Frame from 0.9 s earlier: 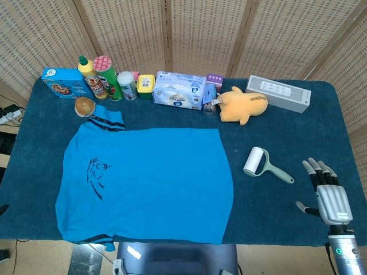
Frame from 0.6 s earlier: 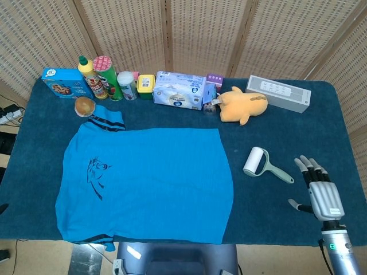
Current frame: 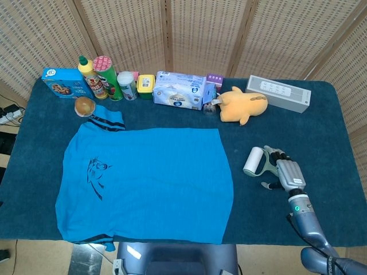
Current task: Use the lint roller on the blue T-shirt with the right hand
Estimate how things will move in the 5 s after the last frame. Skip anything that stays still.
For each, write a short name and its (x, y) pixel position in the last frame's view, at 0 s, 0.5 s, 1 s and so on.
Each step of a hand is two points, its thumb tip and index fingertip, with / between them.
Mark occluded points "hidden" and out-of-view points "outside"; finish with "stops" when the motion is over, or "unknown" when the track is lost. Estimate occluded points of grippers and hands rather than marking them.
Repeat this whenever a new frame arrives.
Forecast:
lint roller with pale green handle: (265, 165) (265, 165) (267, 162) (262, 159) (248, 155) (222, 153) (203, 157) (194, 158) (190, 161) (199, 161) (214, 158)
right robot hand: (262, 183)/(265, 147) (270, 184)/(271, 157) (275, 171)/(274, 159) (270, 167)/(269, 155) (256, 162)/(254, 150) (229, 158)/(224, 146) (209, 159)/(201, 149) (197, 158)/(193, 149) (198, 156)/(196, 146) (210, 156)/(209, 146) (225, 154)/(223, 145)
left robot hand: (3, 202)/(0, 164) (3, 201)/(0, 163) (4, 200)/(0, 162) (4, 200)/(0, 162) (4, 200)/(0, 162) (6, 201)/(0, 162) (8, 202)/(0, 162) (9, 202)/(0, 162) stops

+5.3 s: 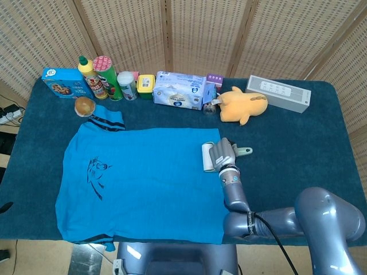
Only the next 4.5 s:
lint roller with pale green handle: (222, 155) (210, 158) (197, 162) (183, 166) (180, 167) (196, 163) (220, 157) (237, 149) (252, 148) (258, 150)
right robot hand: (233, 152)/(232, 144) (221, 155)/(220, 147) (208, 158)/(205, 150) (193, 162)/(190, 154) (188, 162)/(186, 155) (206, 158)/(203, 150) (229, 152)/(227, 144) (250, 146)/(248, 137) (263, 149)/(258, 139) (272, 157)/(262, 139)
left robot hand: (13, 202)/(0, 161) (12, 202)/(0, 161) (12, 203)/(0, 161) (13, 203)/(0, 161) (13, 203)/(0, 161) (15, 204)/(0, 161) (17, 204)/(0, 160) (18, 205)/(1, 160) (21, 206)/(6, 160) (23, 207)/(9, 160)

